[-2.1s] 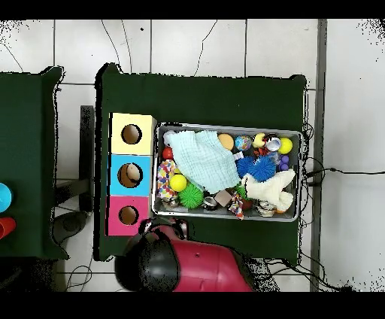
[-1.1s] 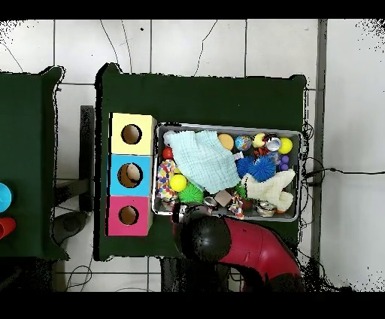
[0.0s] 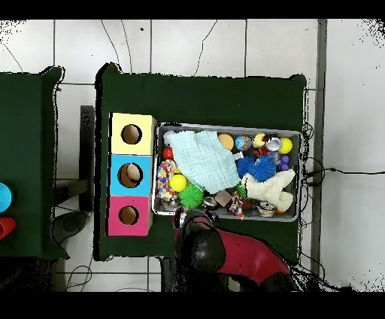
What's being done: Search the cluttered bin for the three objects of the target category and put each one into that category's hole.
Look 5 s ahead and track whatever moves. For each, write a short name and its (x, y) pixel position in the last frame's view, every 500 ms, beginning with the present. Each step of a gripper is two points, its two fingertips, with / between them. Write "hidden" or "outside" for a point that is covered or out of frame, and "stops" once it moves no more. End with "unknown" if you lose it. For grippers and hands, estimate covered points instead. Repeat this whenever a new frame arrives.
gripper: (186, 209)/(199, 210) (184, 228)/(196, 229) (184, 223)/(197, 223) (187, 194)/(200, 194) (187, 166)/(200, 166) (192, 148)/(204, 149) (198, 143)/(210, 144) stops

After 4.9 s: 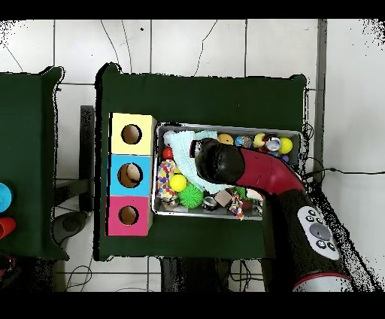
gripper: (200, 144)/(212, 145) (202, 143)/(214, 144) (218, 139)/(230, 140) (225, 138)/(237, 140) (216, 133)/(229, 135) (228, 133)/(240, 135) (238, 153)/(251, 155) (230, 170)/(242, 171) (214, 179)/(225, 179) (227, 193)/(238, 194) (240, 197)/(251, 198)

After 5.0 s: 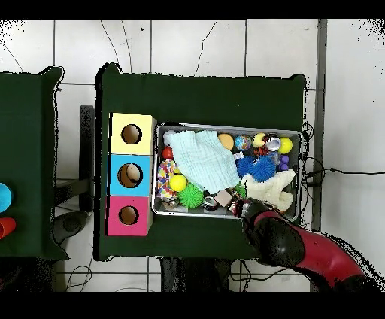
gripper: (240, 197)/(251, 198) (236, 196)/(248, 196) (232, 194)/(245, 195) (226, 190)/(238, 189) (227, 174)/(239, 174) (227, 155)/(238, 155) (229, 140)/(240, 140) (235, 135)/(246, 135) (251, 133)/(262, 131) (265, 123)/(277, 120) (267, 120)/(279, 117)

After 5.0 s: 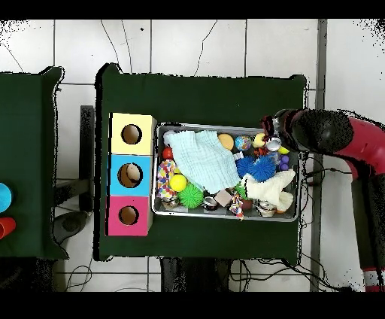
gripper: (267, 120)/(279, 117) (257, 117)/(268, 115) (237, 118)/(248, 115) (228, 118)/(238, 115) (230, 114)/(240, 111) (239, 117)/(249, 114) (250, 132)/(261, 128) (245, 138)/(255, 134) (238, 141)/(249, 136) stops

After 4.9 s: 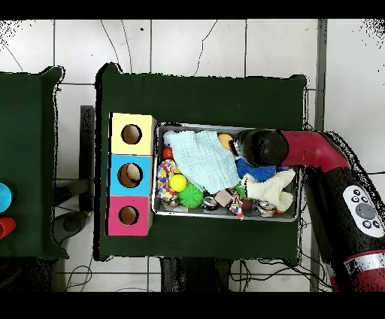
gripper: (236, 142)/(246, 137) (237, 139)/(248, 134) (234, 144)/(243, 139) (233, 141)/(243, 137) (239, 141)/(249, 136) (250, 139)/(260, 135) (255, 134)/(266, 130) (261, 126)/(273, 122) (265, 117)/(277, 114) (264, 107)/(275, 103) (262, 111)/(273, 108)

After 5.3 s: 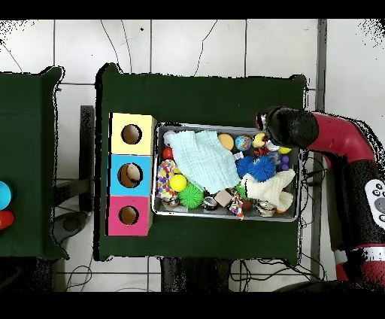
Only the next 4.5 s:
light blue cup: (1, 196) (1, 188) (1, 187) (1, 184) (0, 179) (0, 176) stops
red cup: (2, 220) (1, 211) (1, 211) (0, 208) (0, 203) (0, 199) (0, 198) (0, 198) hidden hidden
gripper: (262, 116)/(274, 112) (263, 127)/(275, 124) (263, 138)/(274, 134) (265, 146)/(276, 143) (262, 153)/(273, 150) (256, 153)/(266, 151) (255, 152)/(265, 150) (256, 151)/(266, 149) (255, 155)/(265, 153) (251, 159)/(261, 157)

